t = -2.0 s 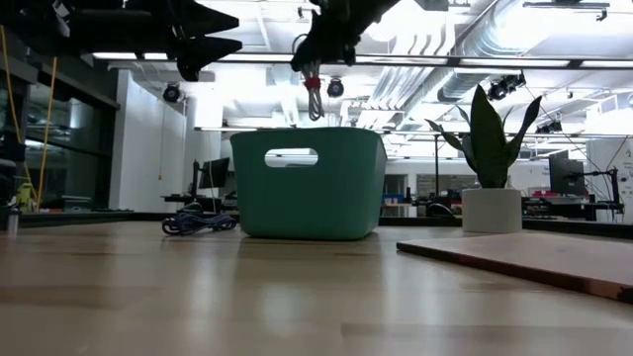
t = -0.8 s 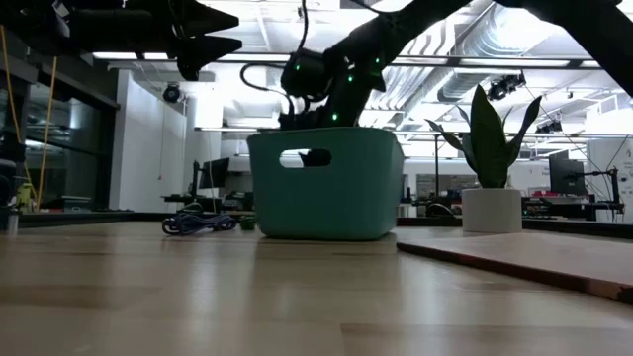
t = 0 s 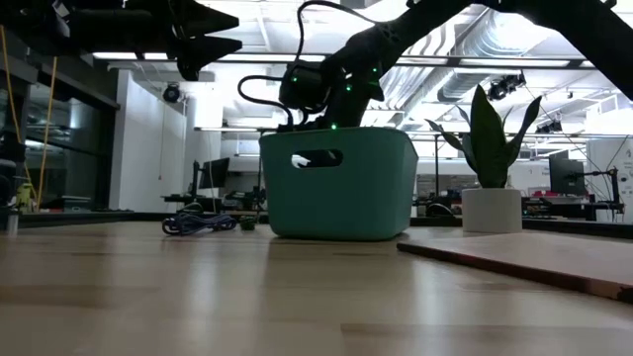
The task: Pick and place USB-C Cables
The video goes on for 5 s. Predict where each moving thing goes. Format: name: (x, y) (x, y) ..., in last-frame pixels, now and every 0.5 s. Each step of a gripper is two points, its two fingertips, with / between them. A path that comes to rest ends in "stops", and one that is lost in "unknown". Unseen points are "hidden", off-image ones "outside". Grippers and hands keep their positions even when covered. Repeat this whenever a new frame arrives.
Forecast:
robot's left gripper: (240, 42)/(240, 25) (240, 42)/(240, 25) (240, 42)/(240, 25) (240, 42)/(240, 25) (240, 42)/(240, 25) (241, 45)/(240, 29) (240, 46)/(240, 30) (240, 47)/(240, 30) (240, 47)/(240, 30) (240, 48)/(240, 31) (230, 81)/(239, 66)
robot's right gripper: (307, 213)/(307, 213) (303, 213)/(306, 213) (302, 213)/(306, 213) (298, 212)/(307, 211) (295, 203)/(304, 203) (291, 144)/(298, 148) (335, 99)/(340, 107) (366, 33)/(369, 47) (373, 42)/(376, 55) (373, 45)/(376, 59) (374, 48)/(377, 62)

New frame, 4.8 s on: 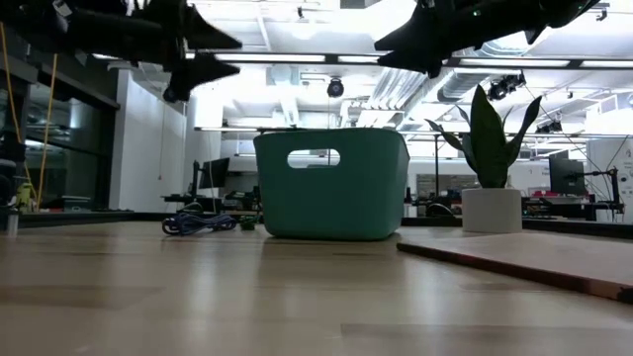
dark blue coiled cable: (199, 223) (199, 223) (199, 223) (199, 223) (193, 223) (187, 213) (200, 175) (262, 71) (269, 40) (301, 47) (314, 47)
robot's left gripper: (239, 66)/(242, 47) (208, 116)/(224, 108) (201, 177)/(221, 177) (202, 212)/(222, 215) (187, 223)/(205, 229) (182, 225)/(183, 225) (190, 185)/(190, 185) (268, 74)/(268, 74) (267, 46)/(267, 46) (300, 53)/(300, 53) (324, 47)/(324, 47)
robot's right gripper: (374, 48)/(377, 62) (374, 48)/(377, 62) (375, 50)/(377, 64) (375, 51)/(378, 65) (375, 51)/(378, 65) (376, 53)/(378, 67) (376, 54)/(379, 69) (365, 71)/(369, 86) (349, 43)/(351, 61) (329, 14)/(326, 36) (326, 10)/(323, 33)

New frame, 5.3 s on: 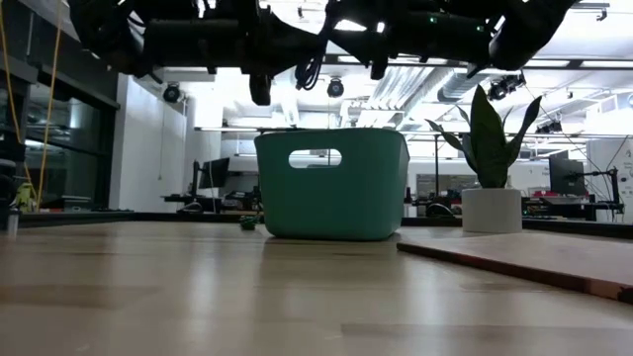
dark blue coiled cable: (318, 45) (325, 48) (331, 51) (344, 57) (370, 66) (374, 67) (360, 83) (333, 135) hidden hidden hidden
robot's left gripper: (325, 47)/(325, 47) (339, 53)/(339, 53) (337, 58)/(337, 58) (326, 75)/(329, 65) (246, 50)/(246, 33) (227, 29)/(221, 9) stops
robot's right gripper: (325, 11)/(324, 34) (325, 13)/(323, 36) (324, 25)/(324, 31) (331, 35)/(331, 36) (357, 42)/(357, 43) (357, 46)/(357, 46) (332, 47)/(332, 47) (325, 153)/(325, 153) (334, 204)/(334, 204) (336, 208)/(335, 208) (345, 207)/(342, 202)

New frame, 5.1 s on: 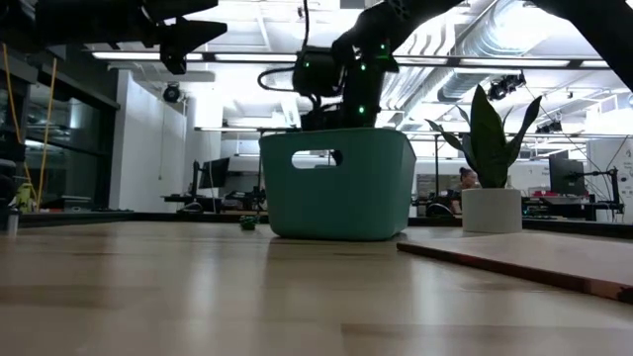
green coiled cable: (247, 222) (247, 222) (247, 222) (247, 222) (247, 222) (247, 222) (247, 222) (247, 222) (242, 222) (219, 221) (205, 205)
robot's left gripper: (227, 26)/(221, 6) (227, 30)/(221, 10) (227, 30)/(222, 11) (227, 30)/(222, 11) (225, 84)/(234, 70) (240, 155)/(257, 153) (236, 201)/(254, 199) (235, 201)/(252, 200) (231, 219)/(249, 221) (214, 219)/(221, 222) (213, 214)/(214, 214)
robot's right gripper: (345, 200)/(341, 195) (365, 143)/(362, 145) (366, 45)/(366, 55) (374, 36)/(373, 47) stops

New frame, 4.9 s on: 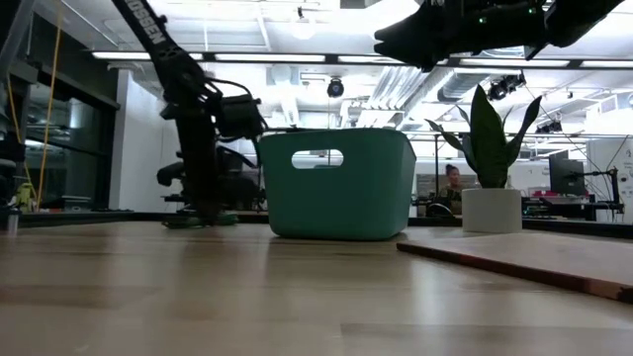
green coiled cable: (201, 221) (220, 141) (231, 72) (226, 43) (225, 38) (266, 46) (283, 47) (291, 47) (297, 48) (308, 53) (345, 60)
robot's left gripper: (209, 219)/(210, 219) (241, 138)/(242, 138) (245, 57)/(245, 57) (241, 18)/(241, 18) (241, 19)/(241, 19) (277, 38)/(277, 38) (296, 37)/(296, 37) (307, 28)/(307, 28) (312, 36)/(312, 36) (312, 42)/(313, 37) (275, 47)/(279, 31)
robot's right gripper: (374, 37)/(373, 49) (374, 38)/(373, 50) (374, 35)/(373, 48) (373, 33)/(373, 48) (373, 33)/(373, 49) (336, 63)/(338, 78) (304, 24)/(305, 45) outside/(297, 24) outside/(290, 23) (295, 26)/(295, 27) (327, 43)/(327, 43)

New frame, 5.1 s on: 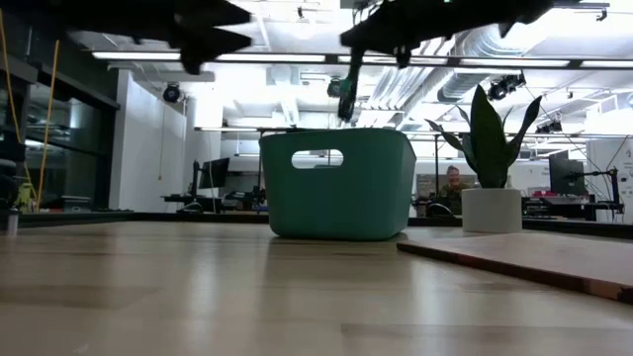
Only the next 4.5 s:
green coiled cable: (353, 61) (346, 72) (339, 82) (332, 102) (326, 137) hidden hidden hidden hidden hidden
robot's left gripper: (257, 42)/(259, 24) (220, 22)/outside (220, 18)/outside (221, 19)/outside (221, 19)/outside (221, 21)/outside (221, 21)/outside (221, 21)/outside (221, 21)/outside (221, 25)/(216, 4)
robot's right gripper: (339, 42)/(339, 42) (371, 18)/(371, 18) (335, 37)/(335, 37) (312, 92)/(312, 92) (334, 146)/(334, 146) (356, 207)/(356, 207) (358, 218)/(357, 217) (359, 218)/(357, 217) (375, 213)/(365, 209) (380, 121)/(376, 127)

